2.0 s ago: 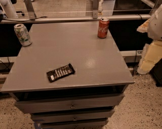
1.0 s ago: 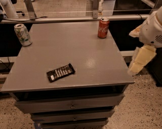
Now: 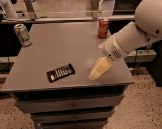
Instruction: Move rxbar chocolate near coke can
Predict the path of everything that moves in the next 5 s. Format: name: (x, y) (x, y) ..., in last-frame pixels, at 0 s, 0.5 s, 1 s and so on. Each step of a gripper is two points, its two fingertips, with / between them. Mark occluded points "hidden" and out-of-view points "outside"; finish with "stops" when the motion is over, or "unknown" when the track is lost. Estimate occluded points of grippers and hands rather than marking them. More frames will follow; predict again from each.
black rxbar chocolate bar: (61, 73) (61, 73) (61, 73) (61, 73) (61, 73) (61, 73) (61, 73) (61, 71) (66, 70) (73, 67) (83, 59)
robot gripper with yellow fingers: (91, 78)/(98, 47) (82, 77)/(92, 48) (78, 79)/(88, 48) (70, 82)/(79, 50) (62, 82)/(72, 51) (61, 80)/(72, 54) (63, 74)/(70, 61) (65, 73)/(70, 63) (69, 66)/(72, 60) (75, 56)/(76, 54) (79, 48)/(80, 45)

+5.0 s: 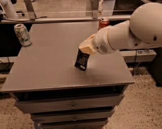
black rxbar chocolate bar: (83, 59) (84, 53) (88, 47) (91, 43) (94, 39) (99, 38) (102, 38) (103, 38) (103, 39) (103, 42) (104, 42)
robot gripper with yellow fingers: (79, 48)/(80, 45) (80, 43)/(82, 40) (86, 37)/(87, 35) (91, 33)/(93, 31) (95, 30)/(97, 28) (100, 29)/(102, 27) (104, 30)/(106, 27) (105, 30)/(107, 27) (104, 33)/(112, 24) (101, 38)/(119, 20) (102, 40)/(124, 18)

